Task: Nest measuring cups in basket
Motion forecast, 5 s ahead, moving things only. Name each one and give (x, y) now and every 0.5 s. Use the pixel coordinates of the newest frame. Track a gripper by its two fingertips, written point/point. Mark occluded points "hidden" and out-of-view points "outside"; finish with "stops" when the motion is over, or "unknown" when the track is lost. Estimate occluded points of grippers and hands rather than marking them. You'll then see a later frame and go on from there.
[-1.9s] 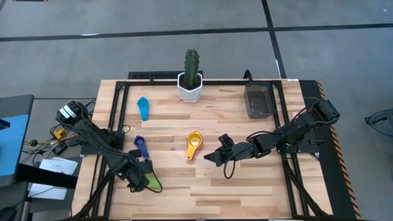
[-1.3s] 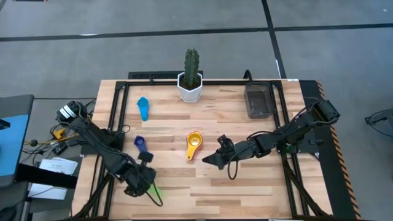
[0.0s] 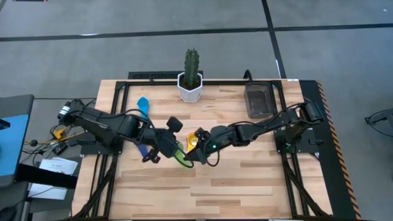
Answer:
green measuring cup: (179, 153) (180, 144) (180, 134) (180, 123) (181, 118) (181, 121) (181, 120) (181, 119) (186, 126) (193, 136) (196, 140)
robot's left gripper: (179, 143)/(179, 143) (181, 138)/(181, 138) (180, 126)/(180, 129) (164, 114)/(167, 119) (174, 120)/(176, 125) (176, 123)/(177, 129) (172, 124)/(172, 131) (183, 124)/(184, 130) (183, 126)/(183, 127) (188, 142)/(188, 142) (197, 148)/(197, 148)
robot's right gripper: (184, 160)/(185, 157) (185, 159)/(186, 158) (182, 147)/(182, 147) (181, 133)/(181, 133) (181, 132)/(181, 132) (181, 134)/(181, 134) (181, 133)/(181, 133) (181, 135)/(181, 135) (180, 137)/(180, 135) (205, 147)/(209, 142) (228, 139)/(232, 136)

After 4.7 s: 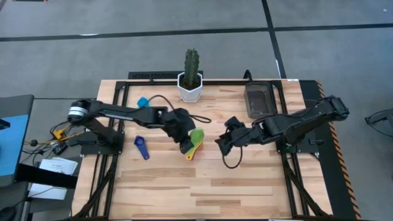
robot's left gripper: (194, 147)/(194, 147) (197, 148)/(197, 148) (195, 150)/(195, 150) (193, 148)/(193, 148) (193, 149)/(193, 149) (192, 150)/(194, 151) (180, 144)/(183, 146) (188, 130)/(191, 132) (189, 134)/(193, 137) (189, 141)/(192, 144) (188, 136)/(192, 139)
robot's right gripper: (216, 142)/(221, 138) (231, 140)/(234, 137) (231, 140)/(234, 137) (231, 141)/(234, 138) (231, 141)/(234, 139) (231, 140)/(234, 138) (231, 141)/(234, 138) (220, 143)/(223, 141) (220, 146)/(223, 144) (208, 155)/(210, 152) (208, 155)/(210, 152)

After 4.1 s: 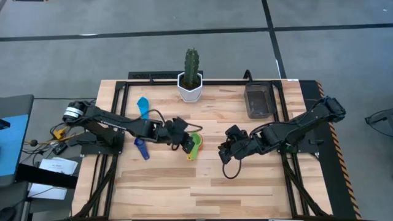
robot's left gripper: (190, 134)/(193, 138) (186, 140)/(190, 143) (187, 134)/(191, 137) (188, 133)/(192, 136) (185, 135)/(189, 138) (175, 144)/(178, 147) (179, 150)/(181, 153) (183, 148)/(185, 150) (182, 148)/(184, 150) (157, 128)/(160, 130) (144, 105)/(149, 106)
robot's right gripper: (217, 147)/(220, 144) (207, 155)/(210, 153) (208, 155)/(210, 152) (208, 155)/(211, 152) (209, 155)/(211, 152) (201, 161)/(204, 159) (196, 158)/(199, 156) (198, 156)/(202, 154) (196, 153)/(199, 152) (203, 165)/(205, 163) (210, 149)/(212, 146)

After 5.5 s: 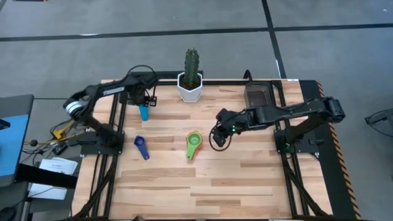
light blue measuring cup: (143, 107) (145, 109) (150, 111) (154, 112) (161, 116) (177, 132) (190, 139) (192, 145) stops
robot's left gripper: (137, 104)/(143, 105) (139, 107)/(145, 107) (142, 107)/(147, 107) (147, 107)/(147, 107) (159, 112)/(159, 112) (175, 129)/(175, 129) (186, 136)/(186, 136) (189, 142)/(189, 142) (189, 140)/(190, 140) (188, 140)/(191, 140) (159, 135)/(163, 135)
robot's right gripper: (212, 134)/(214, 131) (212, 129)/(214, 127) (213, 130)/(215, 127) (213, 130)/(215, 127) (219, 125)/(222, 122) (220, 130)/(222, 127) (220, 132)/(222, 129) (221, 133)/(223, 130) (222, 133)/(224, 130) (224, 134)/(226, 131) (226, 133)/(228, 130)

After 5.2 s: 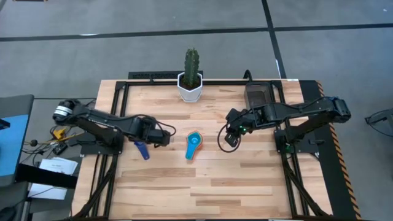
dark blue measuring cup: (141, 146) (141, 146) (141, 146) (142, 146) (143, 147) (145, 146) (157, 133) (175, 119) (185, 114) stops
robot's left gripper: (154, 137)/(158, 138) (142, 143)/(146, 142) (130, 142)/(136, 141) (129, 144)/(136, 142) (131, 146)/(138, 144) (138, 143)/(138, 143) (155, 128)/(156, 128) (180, 107)/(180, 107) (186, 108)/(186, 108) stops
robot's right gripper: (226, 133)/(228, 130) (216, 131)/(219, 128) (205, 134)/(208, 132) (206, 133)/(208, 131) (206, 135)/(208, 132) (207, 136)/(209, 134) (194, 138)/(195, 136) (187, 131)/(190, 126) (187, 119)/(190, 116) (188, 119)/(189, 118) (185, 119)/(186, 118)

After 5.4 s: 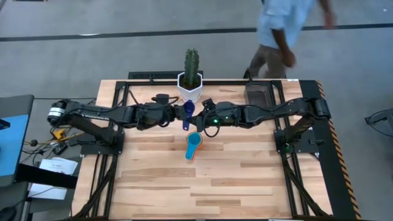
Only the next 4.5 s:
dark blue measuring cup: (188, 114) (188, 128) (188, 142) (189, 148) (191, 147) stops
robot's left gripper: (187, 107)/(188, 107) (177, 100)/(180, 103) (177, 105)/(179, 109) (179, 110)/(180, 114) stops
robot's right gripper: (185, 119)/(185, 119) (185, 126)/(185, 126) (189, 145)/(189, 145) (186, 152)/(186, 152) (188, 151)/(188, 151) (190, 148)/(190, 148) (190, 150)/(190, 151) stops

